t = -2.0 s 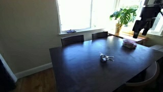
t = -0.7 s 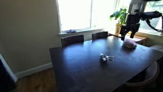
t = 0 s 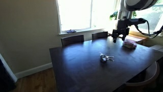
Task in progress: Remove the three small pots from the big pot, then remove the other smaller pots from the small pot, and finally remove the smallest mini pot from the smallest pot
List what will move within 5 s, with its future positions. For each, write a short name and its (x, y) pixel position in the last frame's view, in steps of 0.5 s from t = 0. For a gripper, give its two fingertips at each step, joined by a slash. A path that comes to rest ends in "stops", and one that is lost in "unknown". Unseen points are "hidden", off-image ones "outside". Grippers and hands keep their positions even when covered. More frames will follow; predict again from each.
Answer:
gripper: (123, 40)/(115, 42) (119, 42)/(111, 44) (115, 45)/(108, 46) (113, 46)/(106, 48) (108, 52)/(101, 54) (104, 55)/(100, 56) (102, 55)/(100, 56) (101, 55)/(100, 55) (100, 54)/(100, 54) (101, 52)/(99, 52) (104, 52)/(99, 53)

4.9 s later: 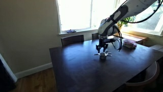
gripper: (104, 52)/(99, 53) (105, 52)/(99, 53) (107, 50)/(101, 52) (106, 53)/(102, 54) (105, 53)/(102, 54) (104, 53)/(103, 53) (104, 53)/(103, 53) (104, 54)/(103, 54) (103, 54)/(103, 54) (103, 54)/(103, 54) (102, 53)/(102, 53)

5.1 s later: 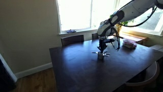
smallest metal measuring cup: (99, 53) (98, 53) (96, 57) (96, 63) (97, 64) stops
gripper: (102, 53)/(102, 53) (101, 51)/(101, 51) (100, 55)/(99, 55) (100, 63)/(100, 63) (102, 61)/(100, 62) (105, 54)/(101, 57) (108, 49)/(102, 52) (108, 50)/(101, 52) (107, 52)/(100, 53) (106, 53)/(100, 54) (104, 55)/(99, 55)

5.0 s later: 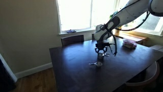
small metal measuring cup: (102, 55) (100, 55) (100, 55) (99, 54) (99, 53) (98, 52) (97, 52) (95, 51) (92, 55) (92, 58) (91, 59)
medium metal measuring cup: (102, 55) (100, 55) (100, 55) (99, 55) (99, 54) (98, 53) (97, 53) (95, 52) (93, 56) (93, 59) (92, 60)
gripper: (104, 55)/(99, 55) (102, 54)/(100, 54) (102, 54)/(101, 54) (102, 54)/(101, 54) (100, 52)/(100, 53) (100, 51)/(100, 51) (99, 50)/(98, 50) (97, 50)/(96, 50) (94, 53)/(93, 53) (94, 57)/(94, 57) (93, 58)/(93, 58)

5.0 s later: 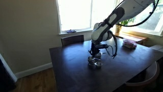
gripper: (93, 58)/(93, 58) (93, 57)/(92, 57) (95, 56)/(91, 57) (98, 56)/(92, 57) (98, 57)/(93, 59) (97, 58)/(92, 59) (96, 59)/(92, 60) (94, 60)/(93, 60) (93, 59)/(93, 59) (93, 58)/(93, 58) (94, 57)/(93, 57)

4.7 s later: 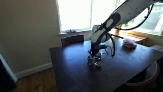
small metal measuring cup: (91, 58) (91, 58) (92, 59) (92, 59) (93, 59) (95, 58) (96, 58) stops
medium metal measuring cup: (91, 59) (91, 59) (92, 59) (92, 60) (93, 59) (95, 59) stops
gripper: (93, 57)/(93, 58) (94, 57)/(93, 57) (94, 58)/(93, 58) (94, 59)/(94, 59) (95, 58)/(94, 58) (97, 57)/(97, 57) (98, 57)/(97, 57) (98, 55)/(96, 58) (101, 52)/(97, 56) (105, 50)/(102, 54) (105, 52)/(104, 56)

